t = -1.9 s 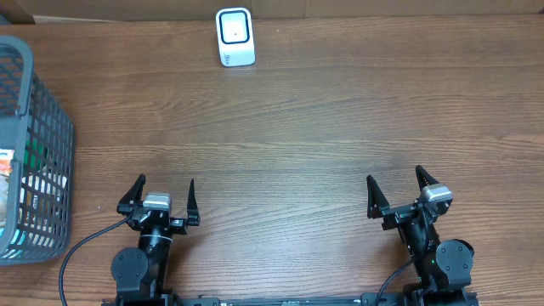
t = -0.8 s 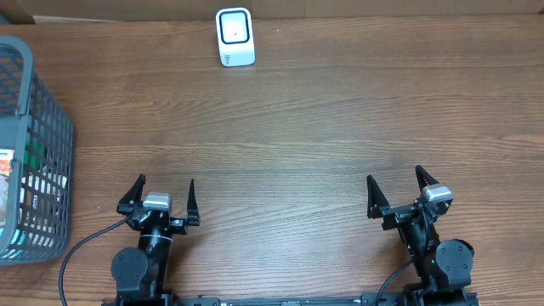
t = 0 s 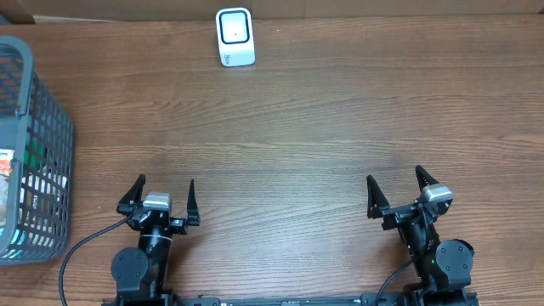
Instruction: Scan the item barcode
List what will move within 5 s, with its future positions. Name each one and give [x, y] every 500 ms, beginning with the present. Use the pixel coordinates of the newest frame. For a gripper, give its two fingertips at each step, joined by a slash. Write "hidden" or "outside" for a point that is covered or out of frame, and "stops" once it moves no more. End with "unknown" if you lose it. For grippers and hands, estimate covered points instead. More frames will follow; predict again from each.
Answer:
robot's left gripper: [144, 177]/[191, 181] [144, 177]/[191, 181] [143, 176]/[190, 181] [134, 150]/[185, 157] [131, 105]/[182, 110] [144, 97]/[191, 99] [8, 69]/[58, 39] outside outside [9, 172]/[37, 140] [15, 165]/[45, 136]

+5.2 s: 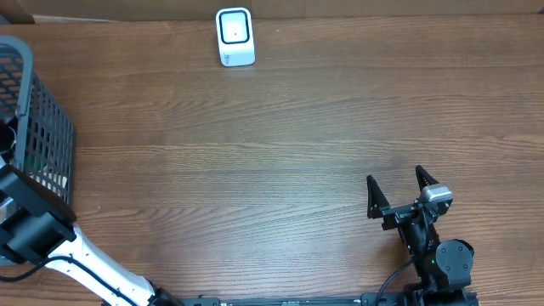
green-lidded jar: [33, 157] [33, 157] [32, 104] [31, 51] [91, 37] [243, 82] [257, 120] [264, 147] [261, 152] stops
robot's left gripper: [19, 173]/[49, 146] [24, 171]/[46, 151] outside/[16, 129] outside [88, 26]/[122, 13] [220, 78]/[251, 77] [247, 122]/[274, 122] [248, 144]/[273, 145] [246, 148]/[271, 150] [242, 153]/[274, 155] [242, 104]/[280, 105]

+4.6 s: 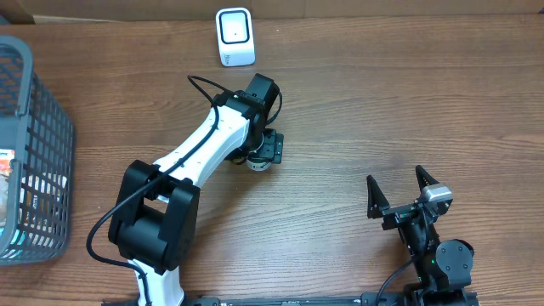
beige and brown snack pouch: [24, 190] [24, 190] [24, 190] [24, 190] [24, 190] [24, 190] [24, 192] [22, 193] [12, 177] hidden hidden
robot's left gripper: [241, 155]/[274, 157] [232, 83]/[273, 83] [122, 54]/[172, 40] outside/[10, 65] outside outside/[7, 167] [5, 219]/[29, 185] [19, 211]/[29, 199] outside outside [41, 69]/[58, 56]

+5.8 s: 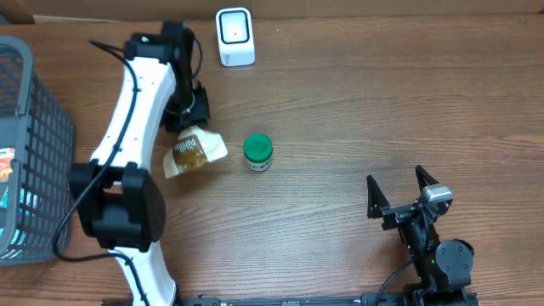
beige and brown snack pouch: [194, 143] [209, 151] [212, 154] stops
robot's left gripper: [188, 132]/[201, 129] [208, 152]/[222, 151] [202, 150]/[231, 148] [180, 85]/[213, 79] [30, 82]/[67, 58] outside outside/[17, 163] [1, 207]/[26, 173] [9, 214]/[35, 182] [21, 210]/[38, 188] [29, 208]/[40, 194]

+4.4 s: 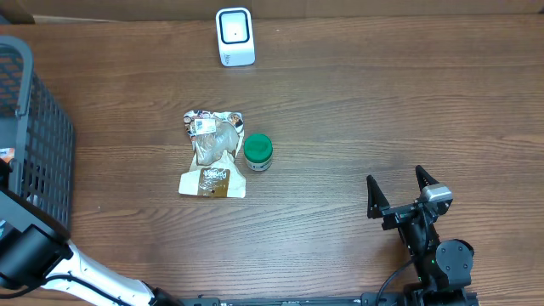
small teal packet: [19, 199] hidden hidden [109, 37] [246, 94] [301, 136] [298, 154] stops
robot's left gripper: [18, 213]/[40, 186] [28, 209]/[40, 194] outside/[5, 137] [79, 56]/[97, 46] [242, 96]/[259, 95] [292, 137]/[308, 138] [281, 142]/[307, 143] [212, 65]/[246, 58] outside/[19, 51] outside outside

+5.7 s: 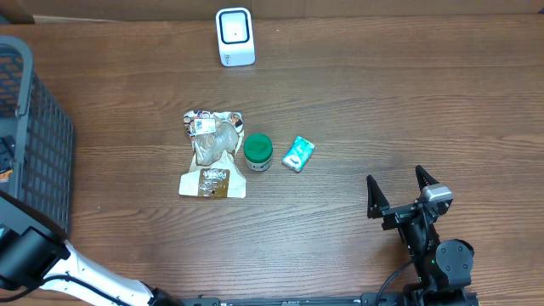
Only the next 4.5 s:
small orange packet: [4, 163] [3, 167] hidden hidden hidden [85, 20] [263, 74] [305, 133] [331, 152] [335, 162]
robot's left gripper: outside/[17, 156] outside/[19, 160] outside/[22, 168] [9, 176]/[20, 172] outside [97, 46]/[111, 44] [251, 90]/[260, 91] [299, 136]/[307, 138] [331, 154]/[340, 158] [329, 162]/[339, 165]

